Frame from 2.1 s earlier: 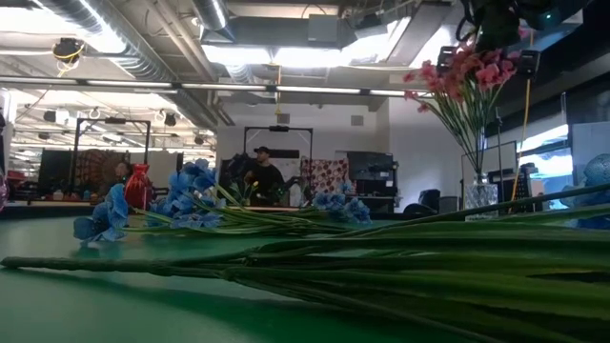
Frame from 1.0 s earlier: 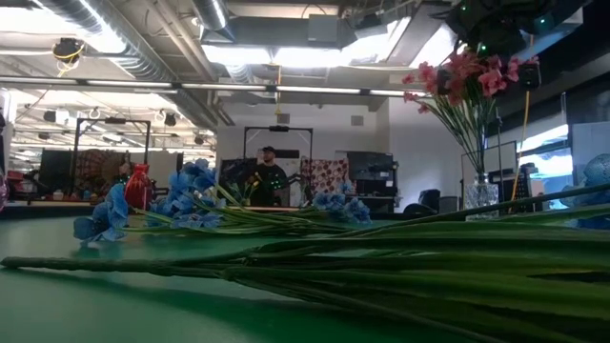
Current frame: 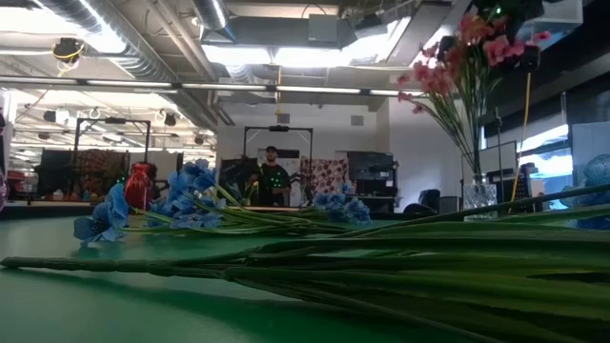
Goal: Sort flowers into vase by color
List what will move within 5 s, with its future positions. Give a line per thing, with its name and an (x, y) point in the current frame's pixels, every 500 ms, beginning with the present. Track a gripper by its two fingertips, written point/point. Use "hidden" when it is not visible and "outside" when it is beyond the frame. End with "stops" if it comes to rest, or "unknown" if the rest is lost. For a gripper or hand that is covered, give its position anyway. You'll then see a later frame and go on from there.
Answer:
robot's right gripper: (460, 80)/(482, 84) (464, 84)/(487, 87) (466, 100)/(490, 100) (476, 102)/(480, 102) (469, 88)/(484, 87) (463, 73)/(478, 71) (468, 66)/(481, 64) (469, 56)/(477, 58) (471, 70)/(479, 73) (473, 67)/(479, 72) (471, 60)/(477, 66)

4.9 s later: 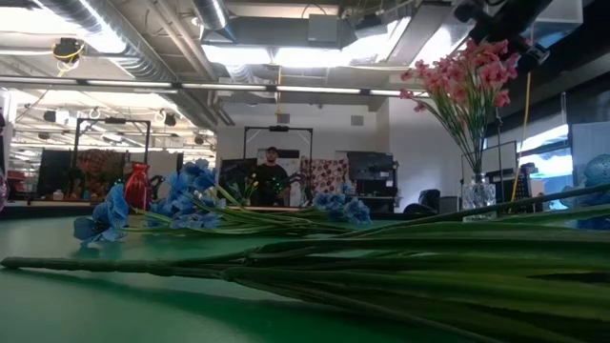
robot's left gripper: outside outside outside outside outside outside outside outside outside (94, 69)/(107, 65) (9, 132)/(3, 131)
robot's right gripper: (470, 63)/(476, 68) (481, 40)/(486, 46) (470, 10)/(473, 14) (492, 39)/(492, 39) (492, 47)/(493, 47) (425, 3)/(425, 3) outside outside outside outside outside

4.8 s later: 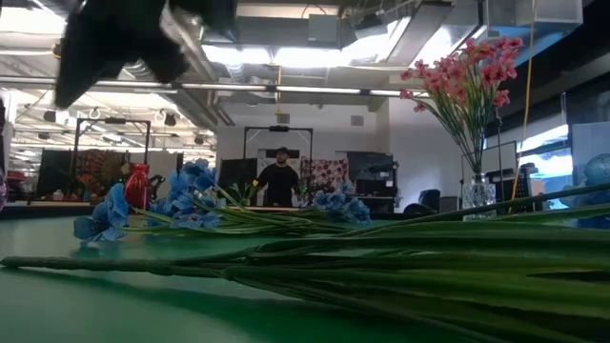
purple glass vase: (1, 181) (1, 181) (3, 181) (3, 181) (4, 180) (5, 177) (12, 177) (16, 178) (20, 178) (24, 178) (27, 178)
robot's left gripper: (58, 104)/(59, 99) outside (7, 164)/outside outside outside outside outside (3, 161)/outside (6, 162)/outside (43, 161)/(24, 158) (110, 159)/(98, 157)

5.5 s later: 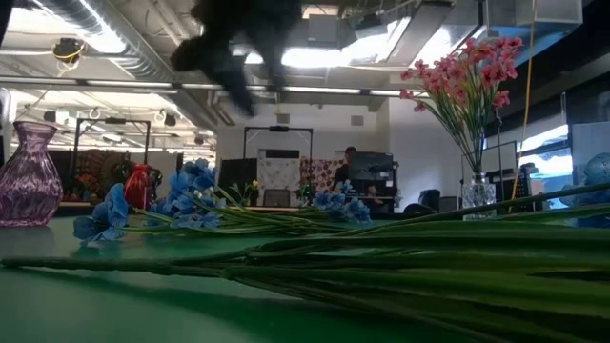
blue flower bunch: (193, 212) (193, 212) (191, 212) (183, 216) (154, 212) (175, 212) (234, 210) (236, 210) (238, 211) (251, 209) (251, 212)
robot's left gripper: (247, 117)/(274, 102) (296, 76)/(331, 47) (272, 182)/(304, 159) (251, 219)/(285, 204) (229, 219)/(269, 207) (248, 221)/(268, 217) (296, 128)/(296, 128) (285, 140)/(298, 138) (268, 228)/(283, 222) (303, 210)/(316, 204) (293, 229)/(317, 218)
robot's right gripper: outside/(439, 1) (431, 41)/(427, 55) outside outside/(426, 3) outside outside outside outside outside outside outside

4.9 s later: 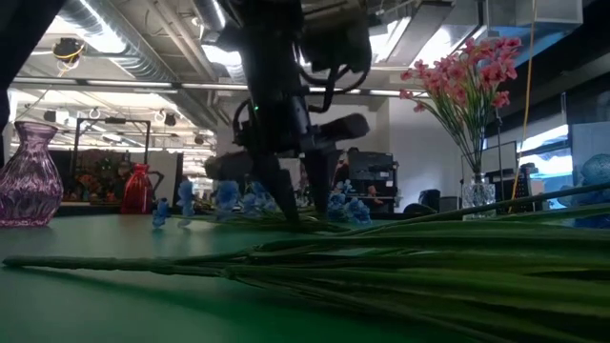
blue flower bunch: (252, 212) (250, 212) (246, 62) (201, 50) (178, 58) (176, 75) (183, 80) (183, 82) (183, 84) (186, 80) (199, 50)
robot's left gripper: (296, 223)/(320, 213) (290, 235)/(306, 229) (276, 126)/(278, 125) (194, 58)/(194, 58) (161, 100)/(161, 100) (174, 100)/(174, 100) (173, 110)/(174, 110) (173, 118)/(173, 118) (173, 121)/(173, 121) (176, 105)/(176, 105) (196, 50)/(197, 50)

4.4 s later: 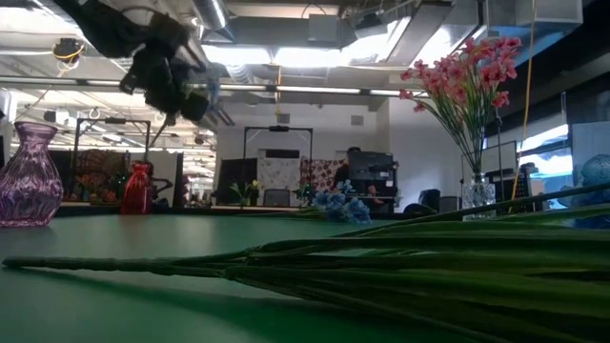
blue flower bunch: (183, 86) (196, 56) (209, 26) (218, 10) (220, 14) (219, 16) (215, 14) (186, 40) (168, 62) (165, 65) (158, 65)
robot's left gripper: (173, 115)/(173, 115) (186, 60)/(186, 60) (232, 15)/(232, 14) outside (263, 6)/(264, 2) (268, 26)/(271, 12) (263, 29)/(264, 27) (197, 81)/(197, 81) (166, 102)/(167, 102) (159, 97)/(160, 98) (143, 107)/(144, 108)
robot's right gripper: outside outside (264, 14)/(279, 26) (262, 14)/(270, 22) (272, 39)/(273, 40) (277, 51)/(277, 51) (276, 50)/(278, 52) (297, 5)/(311, 15) outside/(327, 11) stops

